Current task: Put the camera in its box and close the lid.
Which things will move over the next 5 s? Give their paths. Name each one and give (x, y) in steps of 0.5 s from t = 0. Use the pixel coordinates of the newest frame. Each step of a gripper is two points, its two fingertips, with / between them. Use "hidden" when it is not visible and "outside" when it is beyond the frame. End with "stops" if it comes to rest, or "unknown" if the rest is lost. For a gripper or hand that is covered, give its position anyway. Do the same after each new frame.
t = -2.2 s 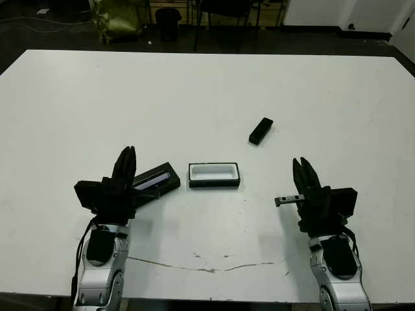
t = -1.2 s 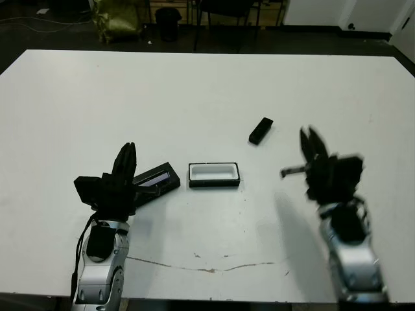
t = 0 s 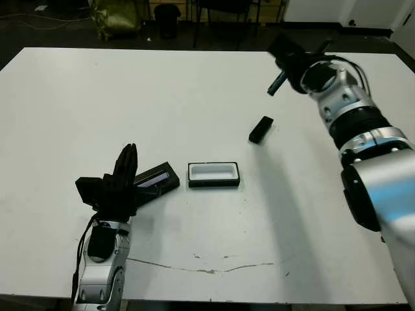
small black camera: (261, 130) (261, 130) (261, 130) (261, 130) (261, 130) (261, 130) (263, 131) (265, 131) hidden (281, 131) (281, 131)
right gripper: (292, 81)/(296, 77) (285, 102)/(290, 98) (277, 115)/(282, 111) (270, 121)/(274, 117) (263, 125)/(267, 121) (259, 131)/(263, 126) (256, 132)/(260, 128) (254, 134)/(257, 130) (245, 135)/(248, 130) (254, 98)/(259, 92) (276, 83)/(281, 78)

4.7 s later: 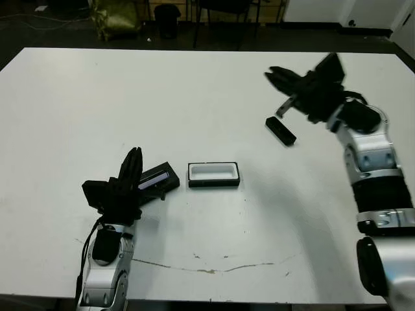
small black camera: (281, 131) (281, 131) (281, 131) (281, 131) (281, 131) (281, 131) (281, 131) (281, 131) (281, 131) (276, 132) (271, 132)
right gripper: (265, 73)/(270, 67) (283, 90)/(289, 85) (293, 107)/(304, 99) (288, 122)/(317, 103) (284, 127)/(324, 105) (276, 129)/(311, 111) (268, 134)/(302, 115) (268, 140)/(302, 121) (267, 140)/(302, 122) (265, 138)/(286, 128) (265, 137)/(280, 128)

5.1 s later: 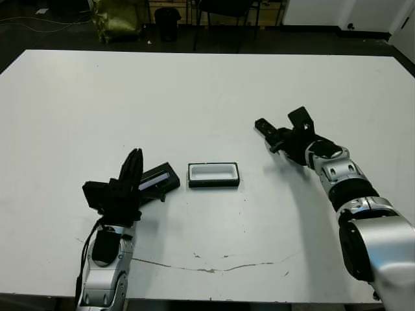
small black camera: (270, 132) (268, 113) (238, 105) (215, 136) (218, 145) (219, 150) (218, 160) (218, 164) (217, 166) (216, 167) (213, 170)
right gripper: (265, 137)/(279, 128) (265, 121)/(277, 110) (240, 116)/(246, 98) (220, 146)/(222, 125) (224, 154)/(223, 133) (225, 159)/(223, 139) (224, 168)/(222, 149) (224, 172)/(222, 154) (224, 174)/(221, 155) (222, 175)/(219, 157) (220, 176)/(218, 159)

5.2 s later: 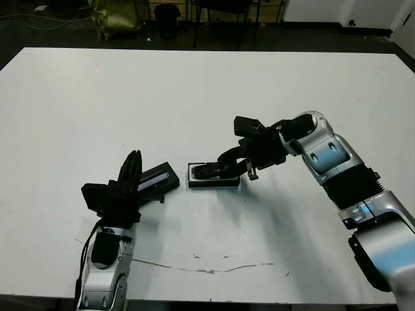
left gripper: (134, 150)/(139, 150) (134, 151)/(139, 151) (135, 151)/(140, 151) (135, 151)/(140, 151) (135, 152)/(140, 152) (135, 152)/(140, 152) (134, 152)/(139, 152) (131, 150)/(136, 150) (127, 149)/(133, 149) (123, 148)/(128, 149) (119, 142)/(130, 155)
right gripper: (220, 177)/(217, 159) (219, 177)/(216, 160) (217, 178)/(214, 160) (216, 178)/(213, 161) (216, 181)/(214, 158) (216, 185)/(215, 152) (221, 149)/(230, 115) (250, 132)/(264, 110) (293, 148)/(303, 141) (310, 155)/(318, 154) (311, 158)/(320, 157)

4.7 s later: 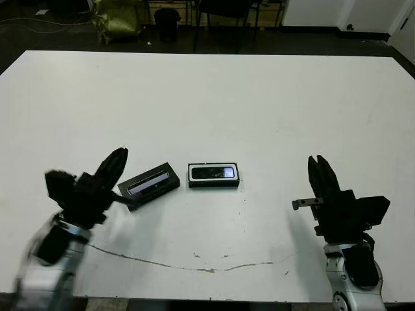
left gripper: (121, 148)/(126, 149) (118, 137)/(133, 159) (127, 143)/(142, 176) (129, 156)/(143, 183) (129, 160)/(144, 189) (131, 161)/(146, 194) (133, 164)/(149, 196) (134, 168)/(151, 198) (134, 168)/(152, 199) (133, 169)/(152, 201) (133, 171)/(150, 202)
right gripper: (310, 156)/(318, 155) (312, 159)/(320, 158) (314, 159)/(322, 157) (310, 161)/(318, 160) (309, 160)/(317, 160) (308, 161)/(316, 160) stops

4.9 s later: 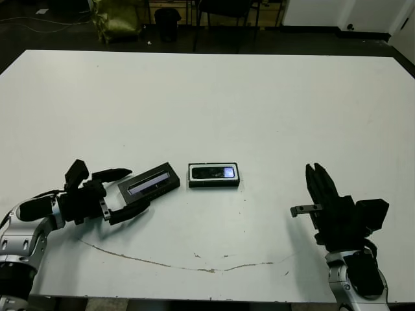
black box lid with window: (149, 186) (149, 186) (145, 195) (144, 159) (182, 119) (205, 146) (208, 149) (209, 152) (208, 159) (208, 166) (210, 170)
left gripper: (132, 171)/(150, 202) (134, 172)/(148, 201) (130, 183)/(138, 209) (126, 153)/(139, 177) (163, 111)/(176, 141) (187, 133)/(194, 162) (190, 136)/(197, 164) (192, 139)/(198, 167) (191, 146)/(197, 173) (192, 153)/(197, 179) (195, 156)/(198, 182)
right gripper: (308, 164)/(316, 163) (307, 164)/(315, 163) (307, 164)/(315, 163) (307, 165)/(315, 165) (307, 168)/(314, 167) (306, 169)/(314, 168) stops

